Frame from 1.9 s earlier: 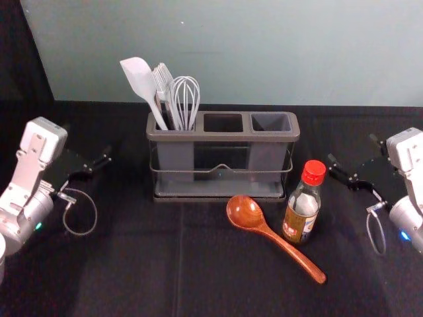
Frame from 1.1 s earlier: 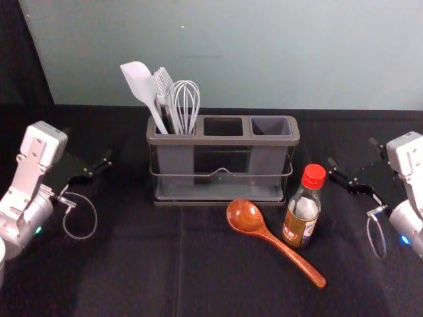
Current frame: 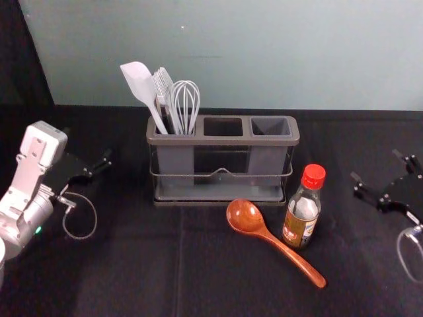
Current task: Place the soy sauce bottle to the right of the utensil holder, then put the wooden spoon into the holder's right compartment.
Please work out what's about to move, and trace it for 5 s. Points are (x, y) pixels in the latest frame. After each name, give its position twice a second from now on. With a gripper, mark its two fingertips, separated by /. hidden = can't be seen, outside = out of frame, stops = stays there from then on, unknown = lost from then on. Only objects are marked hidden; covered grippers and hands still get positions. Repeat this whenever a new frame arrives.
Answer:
soy sauce bottle with red cap: (303, 207) (303, 207) (303, 207) (303, 207) (303, 207) (303, 207) (303, 207) (309, 202) (324, 181) (331, 163) (323, 158)
robot's right gripper: (353, 177)/(392, 154) (360, 195)/(394, 169) (347, 208)/(380, 180) (323, 207)/(356, 179) (298, 197)/(331, 169) (287, 190)/(319, 164) (296, 182)/(314, 168) (303, 176)/(317, 166) (331, 153)/(345, 143) (331, 136)/(345, 128) (320, 131)/(333, 123)

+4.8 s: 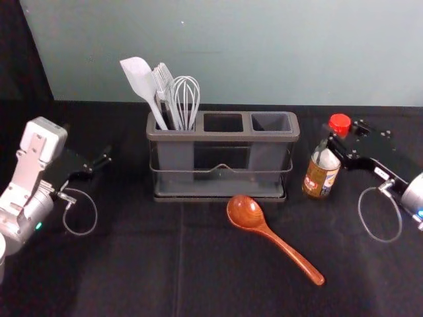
soy sauce bottle with red cap: (325, 158) (320, 157) (316, 157) (311, 157) stops
robot's right gripper: (324, 132)/(338, 124) (314, 128)/(327, 120) (311, 127)/(325, 119) (308, 127)/(322, 120) (306, 128)/(319, 121) (305, 125)/(329, 112) (312, 118)/(348, 98) (322, 150)/(359, 129) (316, 195)/(350, 168) (297, 242)/(326, 206) (283, 257)/(307, 217)

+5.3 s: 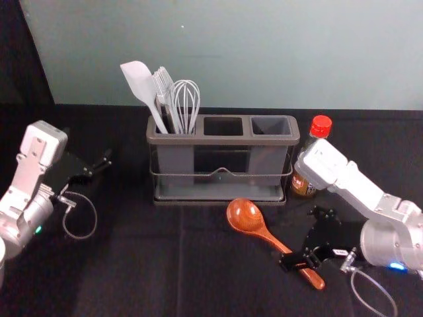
wooden spoon: (270, 236) (270, 236) (270, 236) (270, 236) (270, 236) (270, 236) (270, 236) (269, 237) (266, 234) (264, 223) (265, 207)
robot's right gripper: (278, 257)/(301, 219) (268, 251)/(292, 215) (266, 256)/(288, 220) (270, 263)/(291, 226) (266, 261)/(288, 226) (261, 261)/(284, 226) (262, 254)/(280, 228) (267, 247)/(274, 237) (269, 244)/(273, 239) (266, 235)/(269, 230) (267, 223)/(271, 218)

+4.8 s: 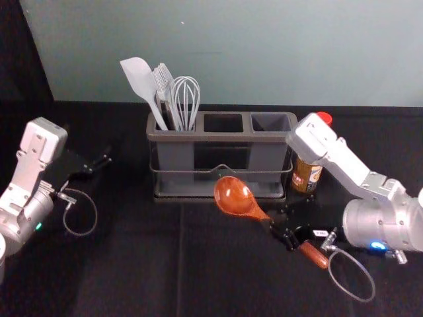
wooden spoon: (263, 215) (269, 193) (271, 168) (273, 137) (274, 98) (270, 62) (262, 45) (258, 41) (255, 48) (252, 54) (255, 61)
robot's right gripper: (267, 228)/(270, 223) (273, 209)/(277, 204) (279, 181)/(283, 177) (276, 150)/(282, 147) (279, 114)/(284, 111) (273, 75)/(278, 72) (263, 59)/(268, 57) (258, 59)/(264, 57) (254, 62)/(259, 60) (252, 67)/(257, 65) (256, 73)/(261, 71)

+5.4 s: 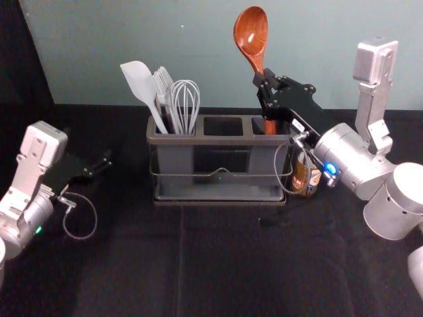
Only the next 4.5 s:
wooden spoon: (258, 67) (260, 76) (259, 103) (259, 125) stops
robot's right gripper: (257, 77)/(262, 75) (259, 84)/(264, 82) (255, 88)/(274, 81) (257, 94)/(292, 82) (276, 112)/(314, 99) (308, 138)/(346, 124) (324, 156)/(364, 141) (337, 146)/(380, 135) (331, 131)/(373, 120) (331, 127)/(373, 115)

